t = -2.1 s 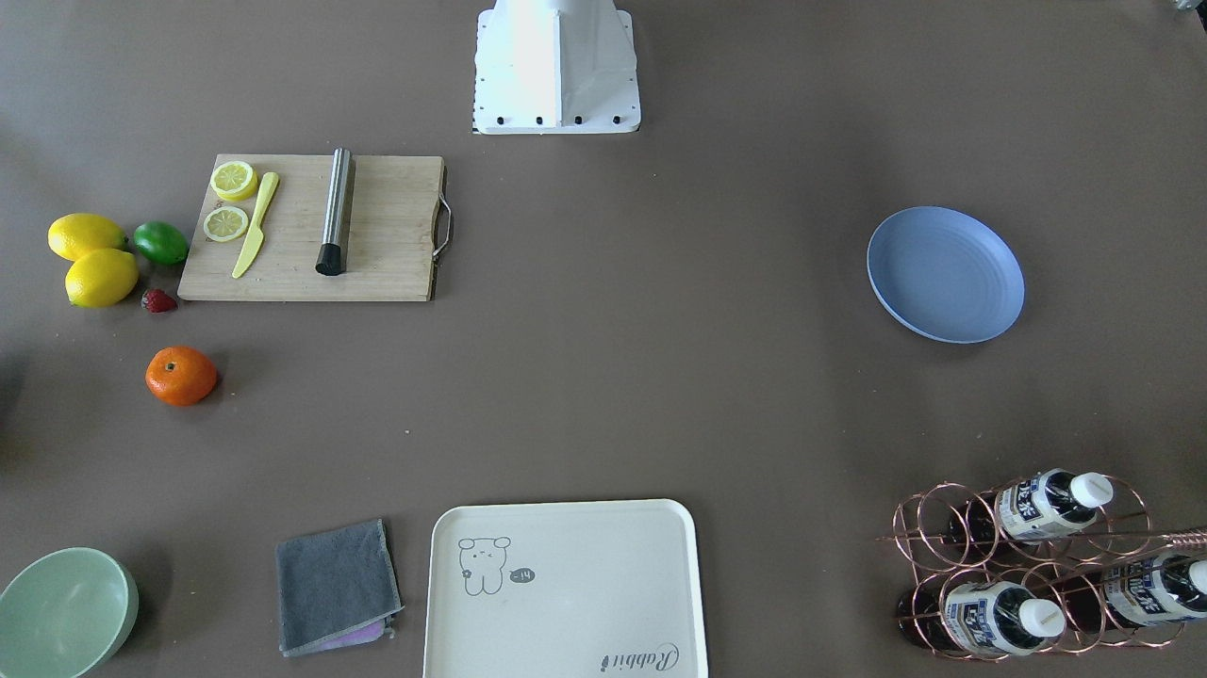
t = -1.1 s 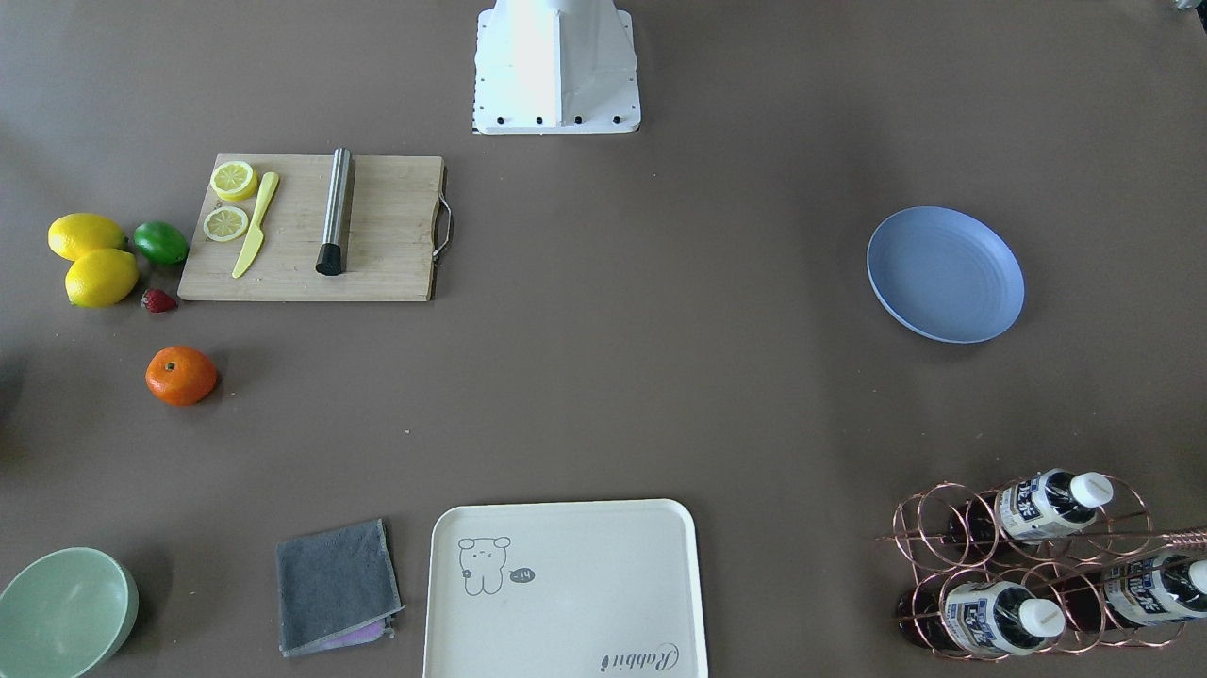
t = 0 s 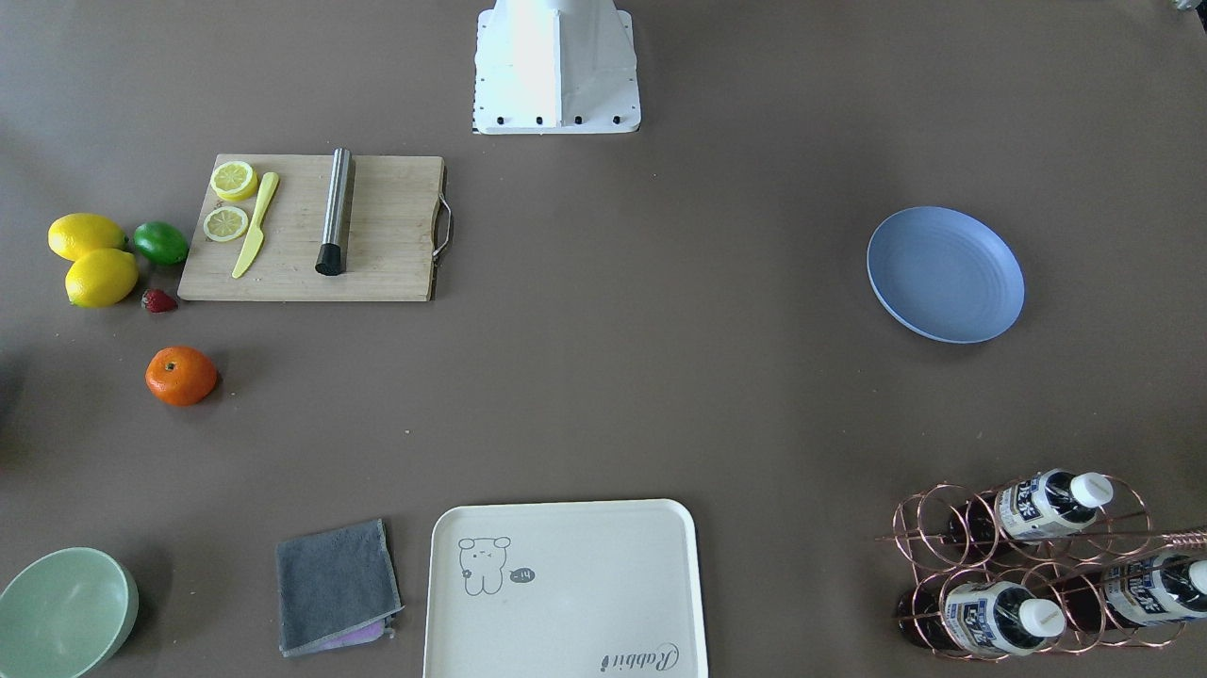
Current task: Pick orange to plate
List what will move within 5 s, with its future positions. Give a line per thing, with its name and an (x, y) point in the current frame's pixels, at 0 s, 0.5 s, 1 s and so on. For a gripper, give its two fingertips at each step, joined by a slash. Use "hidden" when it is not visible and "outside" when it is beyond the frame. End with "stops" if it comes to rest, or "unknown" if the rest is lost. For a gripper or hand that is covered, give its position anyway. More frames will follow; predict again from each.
blue plate: (945, 275) (945, 275) (945, 275) (945, 275) (945, 275) (907, 281) (865, 289) (822, 296) (735, 314) (641, 333) (554, 350)
robot's left gripper: outside outside outside/(1178, 285) (1112, 315)/(1054, 298) (1045, 301)/(999, 285) (1014, 295)/(998, 289) (1002, 279)/(999, 277) (921, 297)/(918, 295) (696, 329)/(693, 328) (632, 348)/(629, 348) (736, 355)/(697, 348)
robot's right gripper: outside outside outside (2, 306)/outside (8, 305)/outside (7, 306)/outside (6, 306)/outside (8, 305)/outside (8, 306)/outside (8, 306)/outside (24, 313)/outside

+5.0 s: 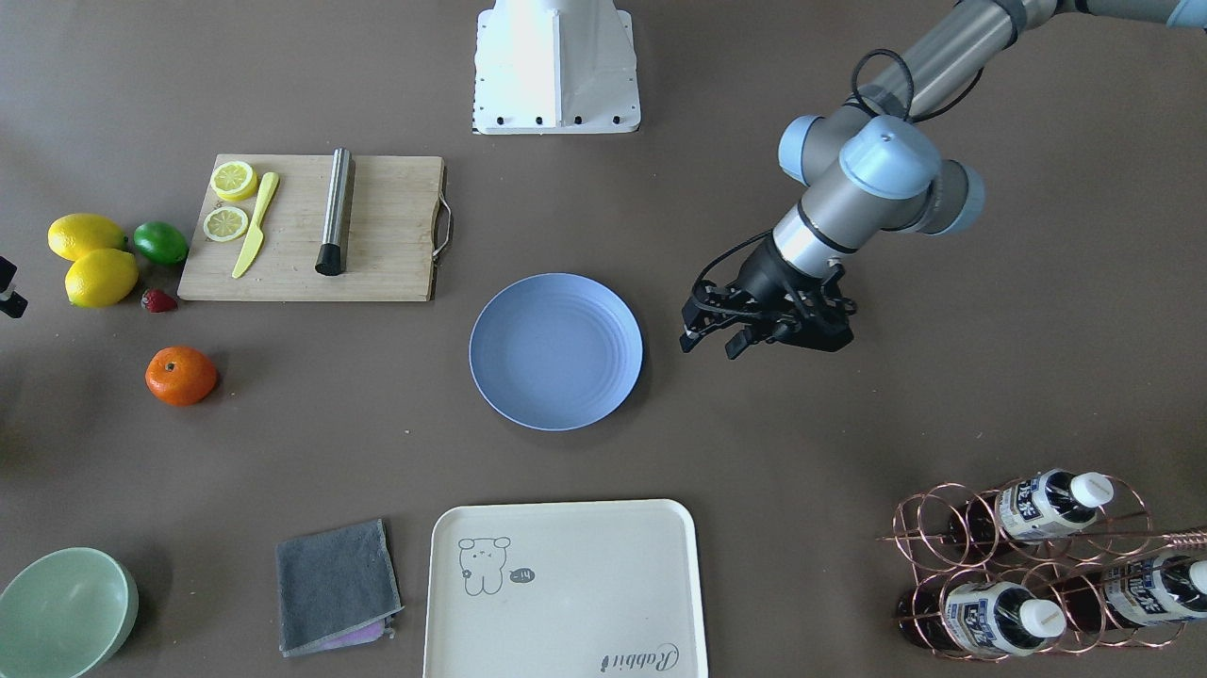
orange: (181, 375) (181, 375) (181, 375) (181, 375) (181, 375) (183, 375) (230, 370) (277, 366) (385, 350) (504, 332) (552, 331)
robot's left gripper: (715, 355)/(679, 349) (1011, 344)/(952, 324) outside outside outside outside outside outside outside outside outside
robot's right gripper: (20, 311)/outside (108, 335)/(32, 335) (186, 352)/(109, 348) (203, 372)/(128, 371) (206, 380)/(134, 381) (216, 376)/(146, 378) (223, 376)/(159, 378) (289, 369)/(232, 368) (460, 330)/(407, 319) (562, 328)/(511, 313) (580, 340)/(531, 325)

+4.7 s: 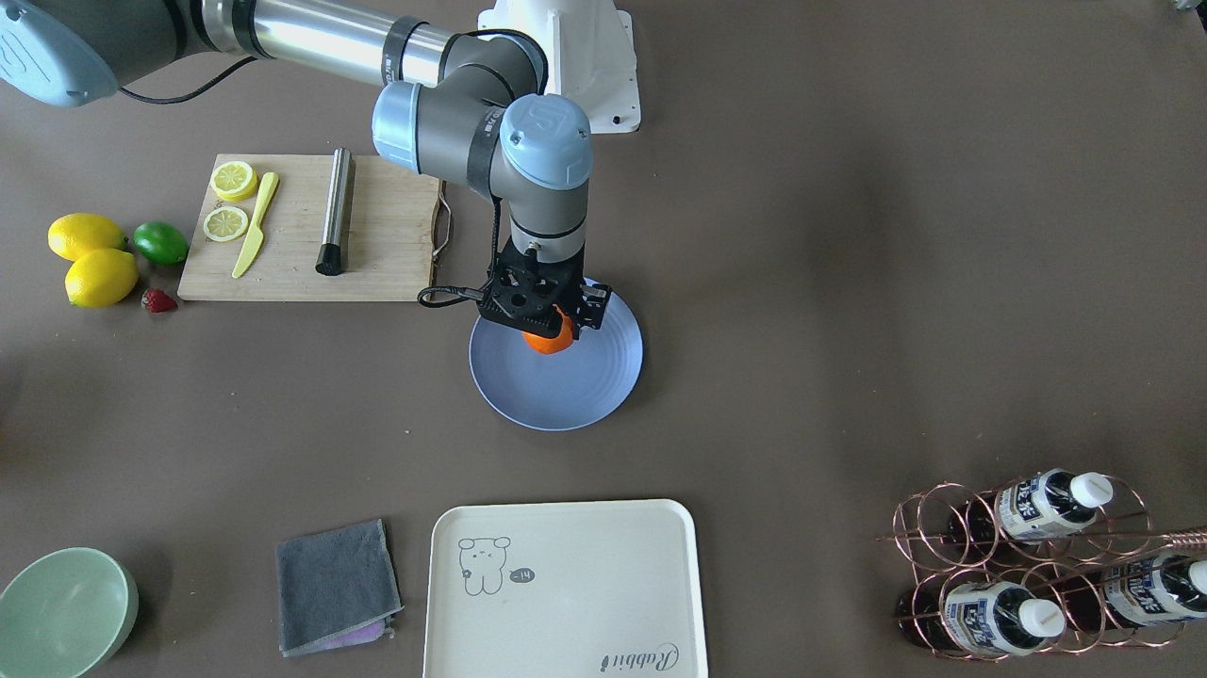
robot's right gripper: (574, 334)/(524, 319) (583, 345)/(534, 331) (596, 346)/(535, 331) (539, 359)/(465, 344) (204, 397)/(111, 393) outside outside outside stops

